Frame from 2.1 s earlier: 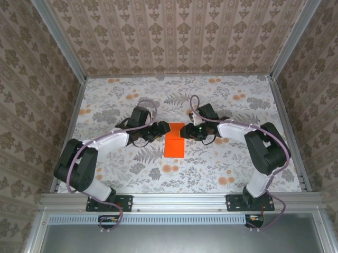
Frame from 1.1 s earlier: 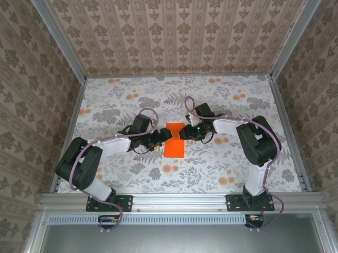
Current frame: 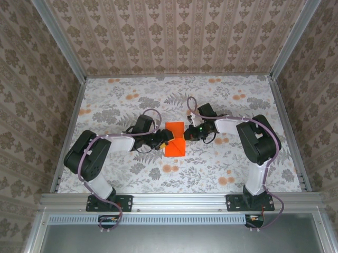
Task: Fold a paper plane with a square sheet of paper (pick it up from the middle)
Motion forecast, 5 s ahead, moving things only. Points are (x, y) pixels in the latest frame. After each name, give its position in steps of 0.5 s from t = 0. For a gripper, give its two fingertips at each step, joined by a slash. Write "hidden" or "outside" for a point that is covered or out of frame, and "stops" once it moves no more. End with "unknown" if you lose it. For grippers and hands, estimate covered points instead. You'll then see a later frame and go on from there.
orange paper sheet: (175, 139) (175, 139) (175, 139) (172, 132) (154, 125) (133, 129) (143, 132) (155, 135) (156, 136) (156, 137) (163, 139)
robot's left gripper: (167, 143)/(174, 138) (170, 143)/(175, 139) (174, 140)/(175, 139) (172, 136)/(172, 136) (153, 123)/(153, 123) (138, 130)/(139, 130) (152, 137)/(152, 137) (157, 137)/(165, 141) (143, 122)/(161, 121) (117, 140)/(132, 129) (118, 142)/(132, 131)
robot's right gripper: (183, 139)/(184, 139) (184, 138)/(184, 138) (183, 137)/(186, 138) (190, 120)/(202, 120) (197, 117)/(213, 117) (199, 119)/(214, 119) (200, 123)/(217, 124) (204, 121)/(221, 124) (199, 123)/(212, 126) (154, 138)/(162, 139) (144, 145)/(152, 145)

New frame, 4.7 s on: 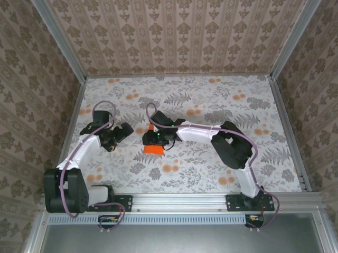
orange paper sheet: (156, 138) (167, 139) (176, 141) stops
robot's left gripper: (116, 144)/(130, 132) (119, 141)/(132, 130) (129, 141)/(143, 131) (141, 139)/(153, 132) (142, 139)/(154, 132) (158, 137)/(163, 134) (172, 140)/(173, 140) stops
robot's right gripper: (145, 142)/(153, 143) (146, 147)/(154, 146) (164, 151)/(172, 149) (163, 147)/(170, 147) (168, 154)/(173, 153) (177, 144)/(187, 144) (187, 144)/(199, 148) (187, 145)/(197, 150) (186, 151)/(194, 154) (185, 152)/(193, 154) (181, 153)/(189, 155)

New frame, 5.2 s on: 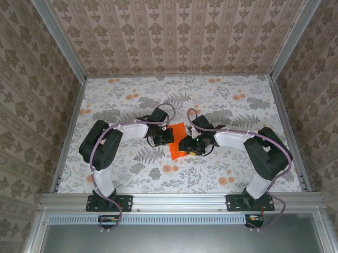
robot's right gripper: (179, 150)/(187, 153) (176, 143)/(183, 146) (177, 142)/(184, 145) (182, 146)/(186, 148) (185, 149)/(187, 150) (188, 152)/(188, 152) (188, 152)/(189, 152) (186, 149)/(186, 149) (179, 147)/(179, 147) stops

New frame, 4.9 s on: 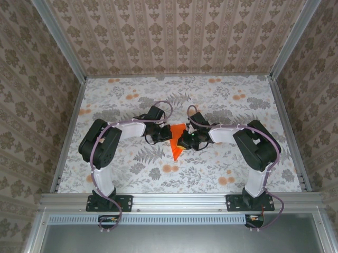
robot's left gripper: (171, 139)/(171, 139) (171, 139)/(171, 139) (171, 139)/(171, 139) (171, 138)/(171, 138) (168, 137)/(169, 136) (164, 140)/(167, 139) (162, 140)/(166, 139) (169, 140)/(170, 140) (170, 143)/(172, 142) stops

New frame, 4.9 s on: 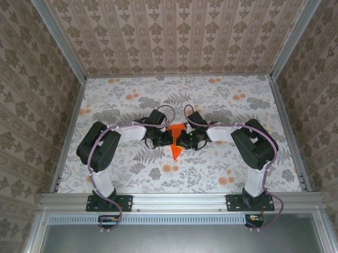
robot's left gripper: (171, 143)/(172, 143) (171, 143)/(171, 143) (170, 143)/(171, 143) (165, 141)/(169, 140) (176, 148)/(177, 148) (177, 154)/(177, 154) (177, 154)/(177, 154) (172, 155)/(172, 155) stops
robot's right gripper: (176, 146)/(177, 146) (178, 145)/(179, 146) (178, 146)/(179, 147) (178, 146)/(179, 147) (178, 146)/(179, 147) (179, 146)/(180, 146) (179, 145)/(180, 146) (180, 139)/(181, 139) (176, 148)/(177, 149) (175, 146)/(176, 146) (185, 133)/(185, 134)

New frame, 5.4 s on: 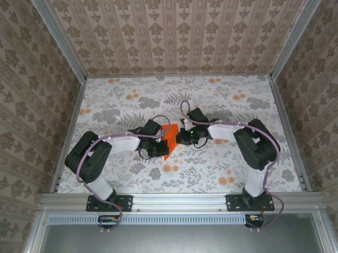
robot's left gripper: (167, 154)/(167, 154) (167, 154)/(168, 154) (168, 154)/(168, 154) (168, 154)/(168, 154) (168, 158)/(168, 158) (166, 157)/(167, 157) (170, 153)/(170, 153) (170, 155)/(170, 155) (167, 163)/(167, 163) (166, 150)/(167, 150) (167, 151)/(168, 151)
robot's right gripper: (176, 142)/(177, 142) (176, 142)/(176, 142) (180, 136)/(181, 136) (172, 144)/(172, 144) (172, 144)/(172, 144) (172, 144)/(172, 144) (172, 144)/(172, 144) (172, 144)/(172, 144) (172, 144)/(172, 144) (172, 143)/(173, 144) (175, 143)/(176, 143)

